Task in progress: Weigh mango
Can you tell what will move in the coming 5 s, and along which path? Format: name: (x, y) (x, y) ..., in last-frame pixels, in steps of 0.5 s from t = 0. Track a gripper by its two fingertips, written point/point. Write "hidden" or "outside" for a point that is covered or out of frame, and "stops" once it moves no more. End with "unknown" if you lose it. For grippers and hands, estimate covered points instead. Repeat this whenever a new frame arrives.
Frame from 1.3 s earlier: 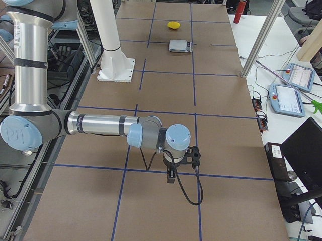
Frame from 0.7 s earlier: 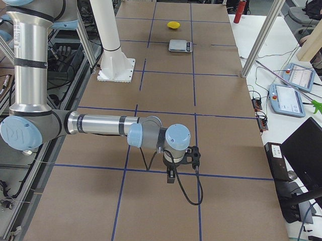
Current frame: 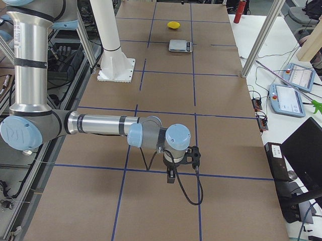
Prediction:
yellow mango: (174, 25) (174, 25) (174, 25) (174, 25) (175, 25) (177, 31) (178, 37) (180, 43) stops
right gripper: (183, 4)/(183, 1) (178, 16)/(179, 12) (175, 25)/(175, 21) (175, 27)/(175, 23) (175, 29)/(175, 25) (177, 35)/(177, 31) (178, 41)/(179, 37) (181, 45)/(181, 41) (184, 37)/(184, 33) outside outside

